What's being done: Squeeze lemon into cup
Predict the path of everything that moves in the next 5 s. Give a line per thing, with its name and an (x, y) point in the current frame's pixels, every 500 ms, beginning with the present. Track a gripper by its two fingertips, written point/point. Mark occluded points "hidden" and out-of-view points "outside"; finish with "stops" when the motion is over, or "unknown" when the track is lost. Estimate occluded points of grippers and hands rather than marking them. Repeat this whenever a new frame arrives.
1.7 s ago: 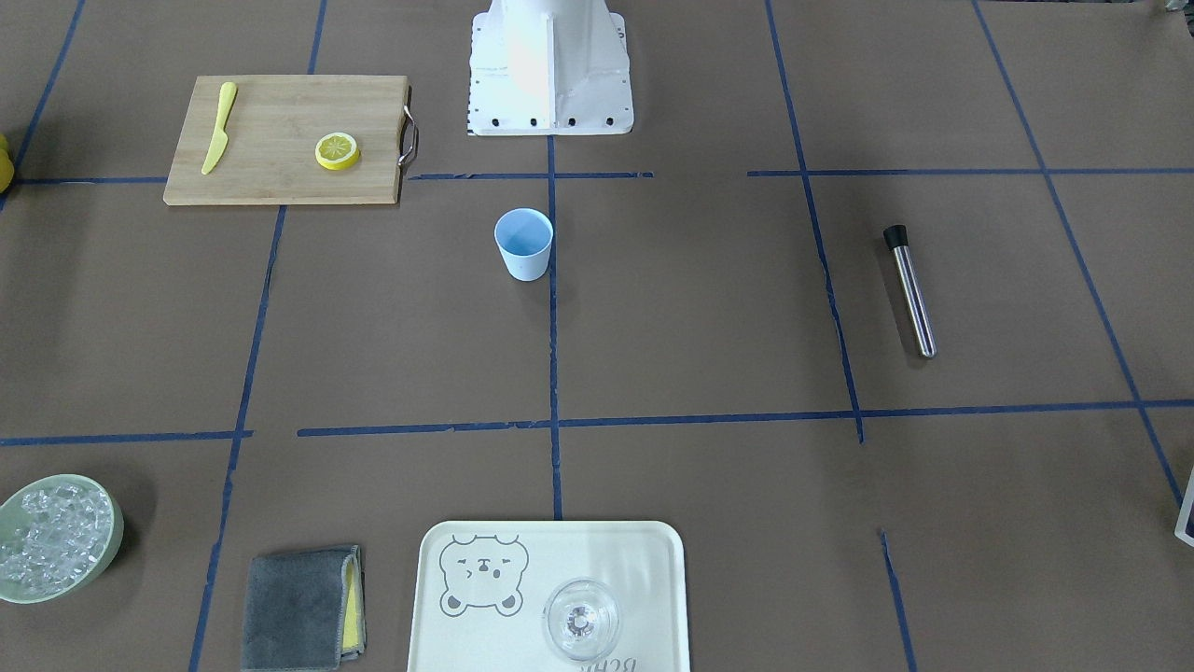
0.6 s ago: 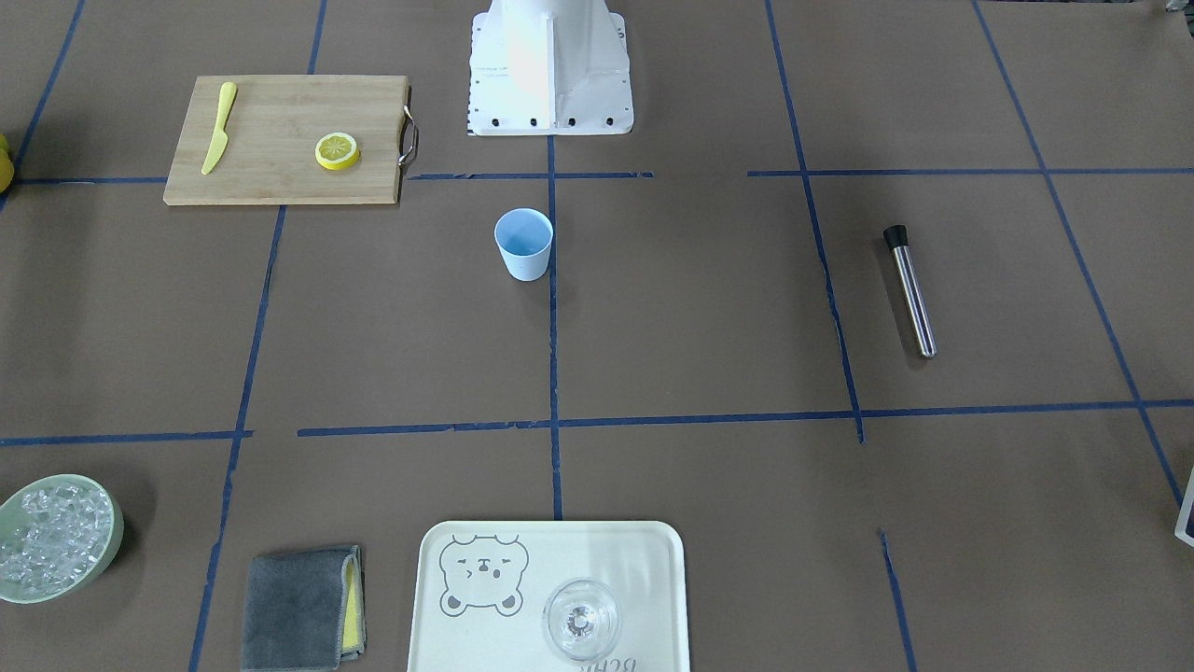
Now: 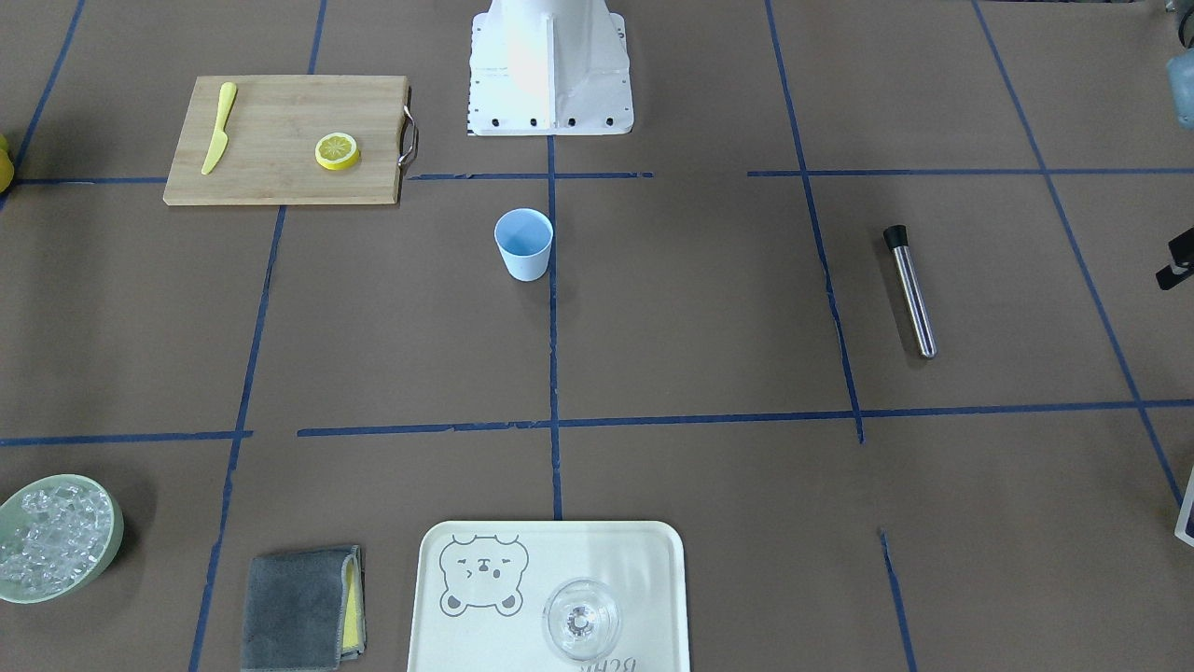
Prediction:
robot's left gripper: outside/(1167, 282) (1127, 305)/(1056, 296) (1099, 307)/(1030, 300) stops
robot's right gripper: outside (31, 273)/outside (200, 221)/(133, 224) (333, 172)/(270, 172) (367, 151)/(307, 151) (369, 145)/(312, 144) (361, 149)/(303, 146) (364, 148)/(306, 146) (360, 150)/(313, 148) stops

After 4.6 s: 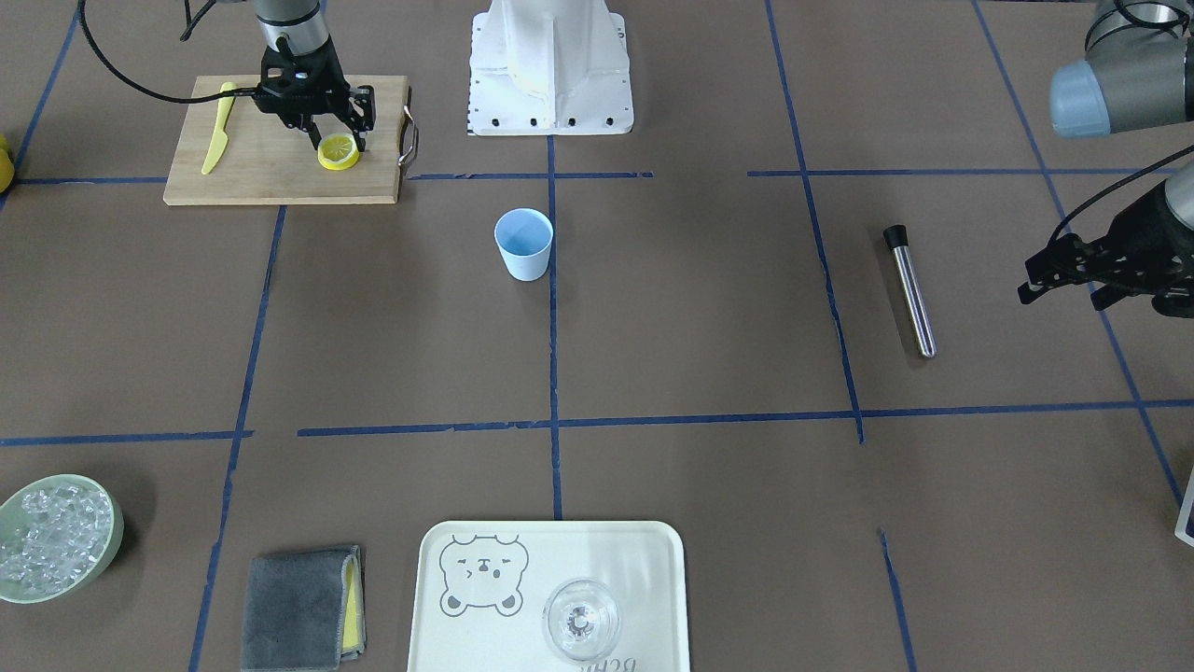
lemon slice: (336, 147) (326, 141) (316, 135) (306, 129) (381, 165) (460, 203) (506, 220) (512, 212) (517, 230) (522, 246) (522, 246)
robot's left gripper: (1092, 304)/(1023, 298) (1091, 304)/(1023, 298) (1092, 305)/(1023, 299) (1092, 307)/(1024, 301) (1093, 310)/(1025, 304) (1093, 316)/(1025, 309) (1093, 318)/(1027, 312) (1094, 318)/(1027, 312) (1094, 318)/(1028, 312) (1089, 320)/(1023, 314) (1000, 311)/(939, 306)
robot's right gripper: (359, 148)/(320, 147) (359, 143)/(322, 142) (351, 131)/(326, 131) (327, 122)/(299, 120) (426, 155)/(396, 152) (517, 213)/(486, 207) (524, 218)/(492, 212) (530, 206)/(497, 200) (545, 203)/(488, 192) (536, 205)/(469, 192) (423, 217)/(348, 207)

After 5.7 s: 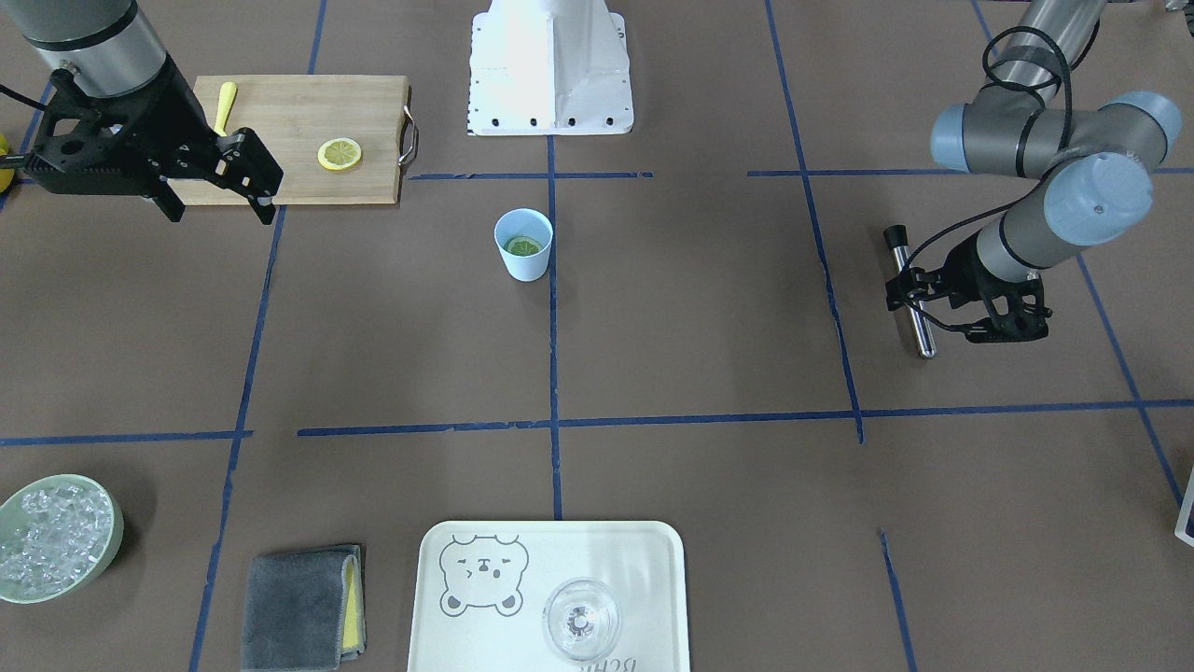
steel muddler with black tip: (910, 291) (910, 291) (911, 292) (912, 296) (914, 299) (859, 293) (760, 280) (676, 245) (601, 213) (559, 202) (542, 205)
robot's left gripper: (947, 303)/(890, 304) (946, 307)/(892, 309) (939, 312)/(894, 314) (922, 314)/(905, 314) (916, 310)/(897, 309) (900, 316)/(877, 312) (776, 297)/(751, 290) (695, 277)/(670, 266) (610, 214)/(586, 199) (567, 200)/(545, 187) (539, 199)/(519, 186)
robot's right gripper: (271, 218)/(187, 216) (234, 221)/(152, 221) (225, 221)/(143, 221) (221, 221)/(139, 221) (207, 221)/(124, 221) (185, 215)/(104, 214) (119, 212)/(36, 212) outside outside outside outside

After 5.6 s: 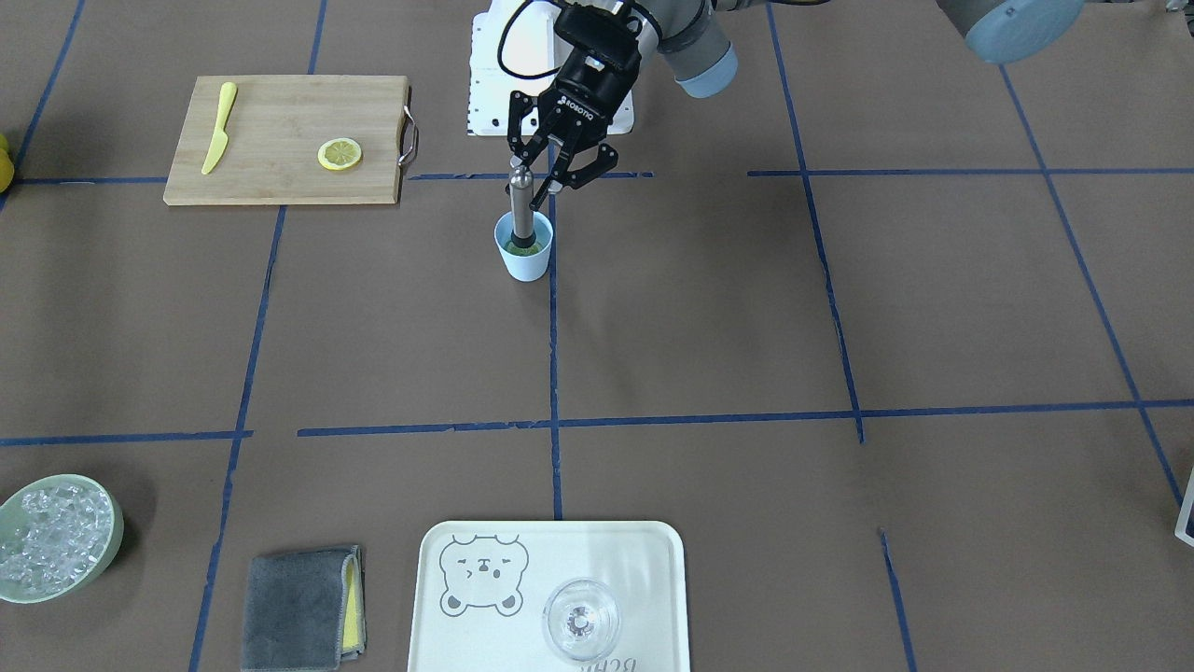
steel muddler with black tip: (522, 209) (522, 214) (521, 219) (519, 213) (518, 181) (582, 210) (669, 206) (767, 190) (847, 185) (873, 216) (899, 248)
robot's left gripper: (528, 208)/(508, 196) (528, 218)/(508, 206) (529, 229)/(510, 218) (524, 220)/(504, 208) (520, 174)/(498, 160) (573, 205)/(552, 190) (697, 232)/(678, 217) (792, 213)/(775, 200) (866, 211)/(851, 205) (910, 244)/(893, 241) (944, 275)/(925, 273)

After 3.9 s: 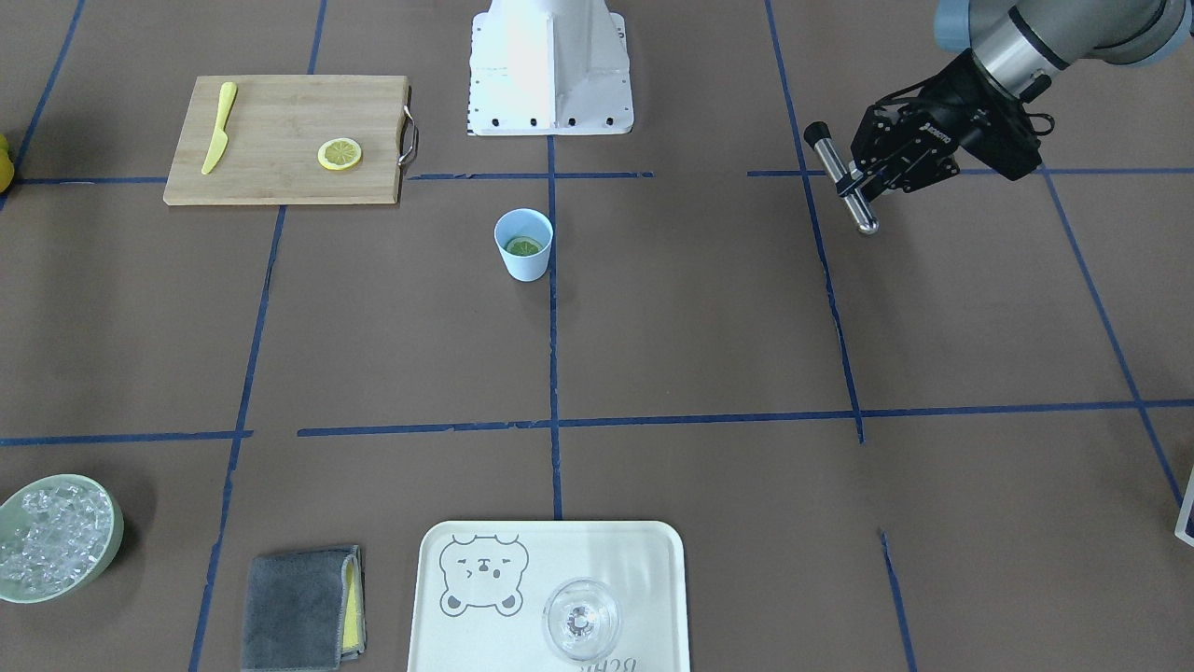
steel muddler with black tip: (841, 177) (867, 209) (893, 241) (918, 273) (910, 282) (906, 284) stops
robot's left gripper: (855, 203)/(839, 195) (899, 239)/(883, 235) (942, 267)/(923, 265) (936, 295)/(917, 295) (923, 305)/(905, 307) (921, 304)/(903, 305) (926, 302)/(890, 305) (943, 305)/(881, 308) (1030, 326)/(959, 325) (1169, 312)/(1092, 305) outside

